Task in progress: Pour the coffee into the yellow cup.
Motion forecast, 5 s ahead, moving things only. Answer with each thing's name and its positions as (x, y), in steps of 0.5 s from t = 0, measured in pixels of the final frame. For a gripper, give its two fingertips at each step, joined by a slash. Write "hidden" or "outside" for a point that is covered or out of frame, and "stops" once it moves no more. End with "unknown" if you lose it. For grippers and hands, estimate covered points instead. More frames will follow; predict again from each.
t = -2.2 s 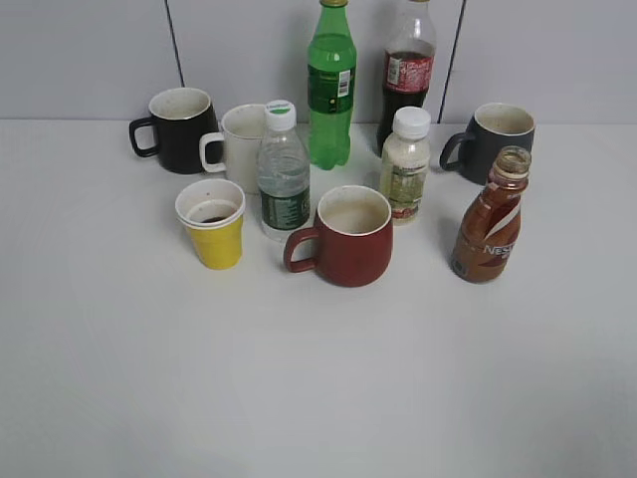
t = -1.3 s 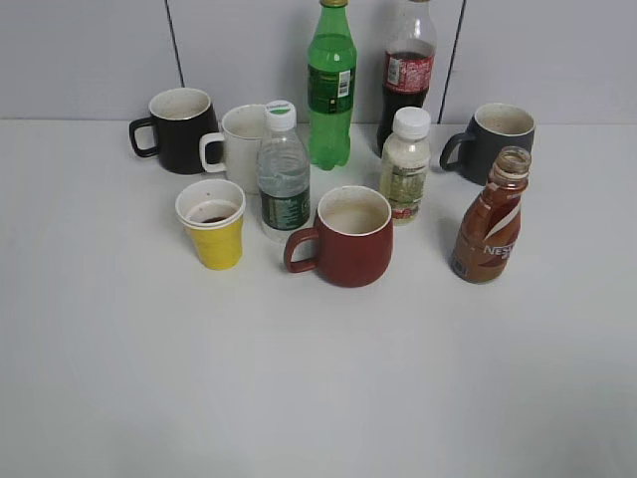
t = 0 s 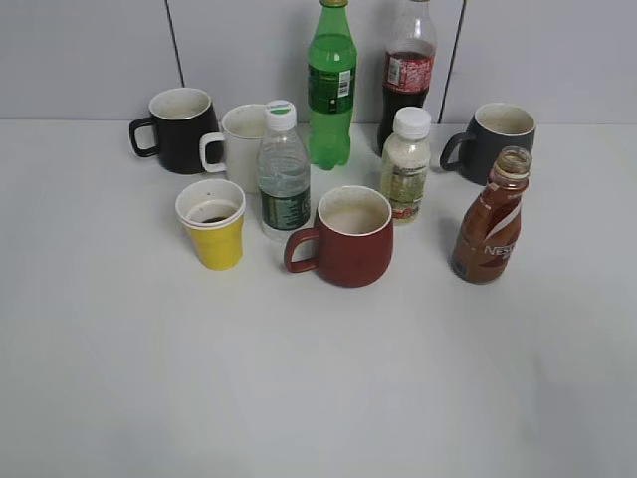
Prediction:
robot's left gripper: outside outside (46, 143)/(69, 147) (94, 195)/(128, 206) (106, 223)/(147, 241) (166, 234)/(202, 259) (183, 233)/(220, 258) (199, 226)/(234, 251) (210, 218)/(244, 242) (215, 221)/(247, 243) (221, 218)/(244, 233)
robot's right gripper: outside outside outside (537, 200)/(587, 187) (522, 269)/(569, 254) (507, 267)/(554, 252) (510, 265)/(558, 251) (513, 264)/(562, 249) stops

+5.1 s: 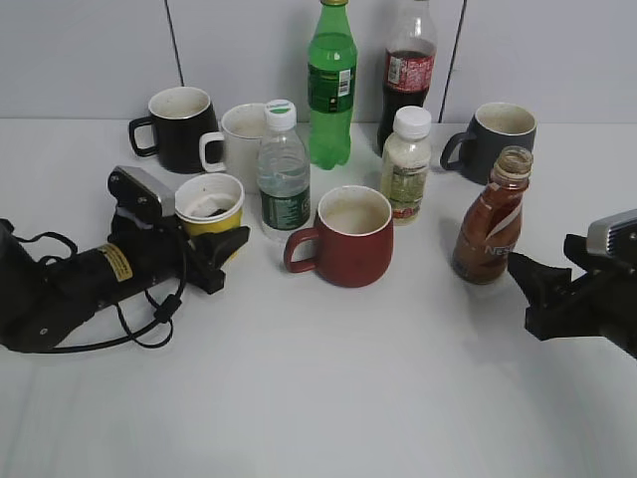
yellow paper cup: (211, 218) (211, 211) (210, 205) (212, 201) (219, 206) (223, 210) (232, 212) (243, 211) (267, 217) (287, 223) (293, 230)
brown Nescafe coffee bottle: (491, 219) (491, 219) (491, 218) (492, 217) (489, 213) (477, 179) (432, 147) (372, 127) (364, 123) (362, 132) (360, 138)
robot's left gripper: (222, 218)/(244, 233) (220, 207)/(240, 221) (222, 198)/(243, 213) (226, 200)/(246, 216) (234, 207)/(253, 224) (237, 210)/(255, 228) (258, 220)/(275, 238) (263, 213)/(280, 232) (285, 220)/(301, 239) (301, 225)/(318, 247) (308, 232)/(323, 254)
robot's right gripper: (514, 262)/(563, 247) (488, 276)/(540, 257) (466, 265)/(514, 250) (455, 251)/(494, 239) (453, 251)/(492, 239) (448, 211)/(488, 191) (394, 195)/(428, 161) (362, 163)/(386, 118) (364, 153)/(380, 102) (366, 154)/(375, 102) (369, 154)/(371, 102)

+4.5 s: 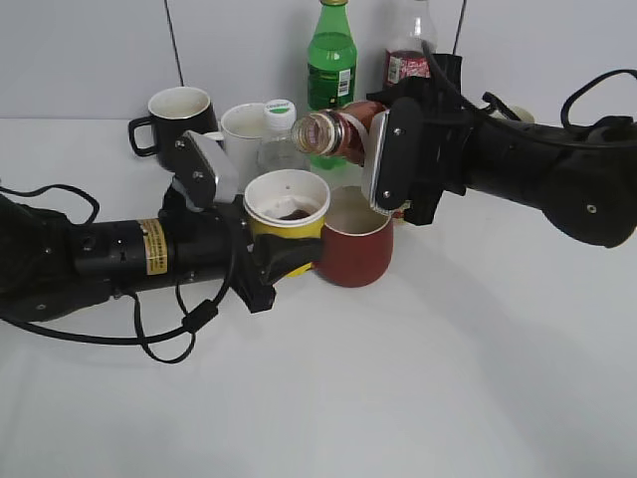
yellow paper cup: (288, 223) (293, 230) (297, 233) (300, 236) (301, 238) (302, 241) (304, 248) (305, 250) (305, 249) (304, 239) (291, 223)
brown Nescafe coffee bottle: (362, 132) (359, 138) (357, 140) (356, 142) (356, 142) (356, 142) (356, 144) (356, 144) (358, 140) (360, 124) (382, 85)
robot's left gripper: (302, 225)/(318, 246) (308, 232)/(323, 254) (314, 233)/(329, 257) (317, 237)/(331, 262) (317, 239)/(331, 264) (320, 245)/(333, 271) (322, 252)/(334, 280) (322, 252)/(334, 280) (324, 251)/(335, 279) (325, 247)/(337, 275) (321, 229)/(334, 254)
robot's right gripper: (366, 154)/(374, 102) (369, 154)/(371, 102) (370, 150)/(368, 99) (370, 146)/(365, 96) (371, 142)/(363, 93) (372, 140)/(363, 91) (372, 139)/(363, 91) (373, 137)/(363, 89) (372, 135)/(363, 87) (375, 128)/(373, 77) (372, 113)/(396, 63)

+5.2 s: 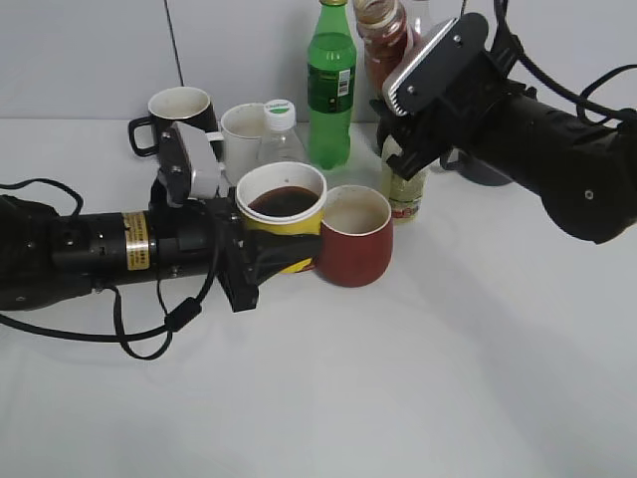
yellow paper cup: (283, 217) (239, 203) (221, 205) (216, 222) stops
brown Nescafe coffee bottle: (394, 66) (458, 104) (476, 155) (477, 150) (477, 150) (477, 150) (472, 180) (474, 197) (474, 207) stops
robot's left gripper: (305, 220)/(319, 243) (257, 205)/(272, 224) (233, 208)/(252, 222) (227, 225)/(246, 237) (230, 230)/(249, 242) (226, 231)/(252, 248) (219, 236)/(249, 256) (209, 241)/(239, 260) (199, 247)/(231, 266) (181, 256)/(215, 274) (163, 258)/(198, 278)
robot's right gripper: (382, 102)/(419, 61) (429, 152)/(475, 135) (440, 201)/(485, 187) (440, 195)/(485, 183) (440, 194)/(485, 181) (440, 194)/(485, 181) (439, 220)/(483, 208) (443, 236)/(486, 228) (442, 242)/(486, 236) (438, 256)/(489, 248) (443, 263)/(496, 254)

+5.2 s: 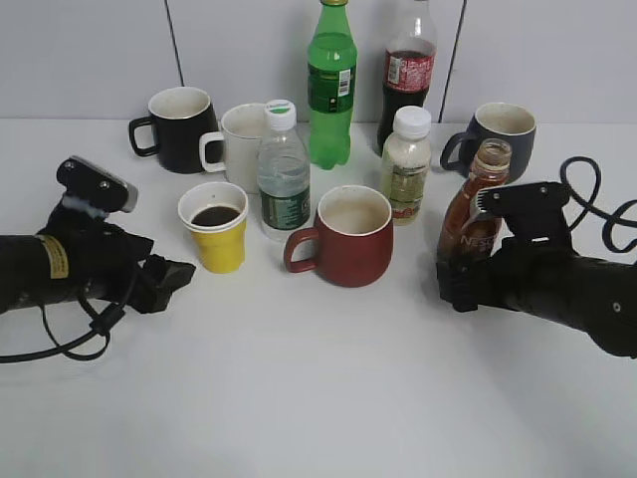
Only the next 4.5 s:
robot's left gripper: (152, 252)/(188, 272) (82, 227)/(131, 237) outside/(30, 244) outside stops
robot's right gripper: (446, 271)/(500, 262) (464, 294)/(520, 286) (529, 311)/(593, 298) outside outside stops

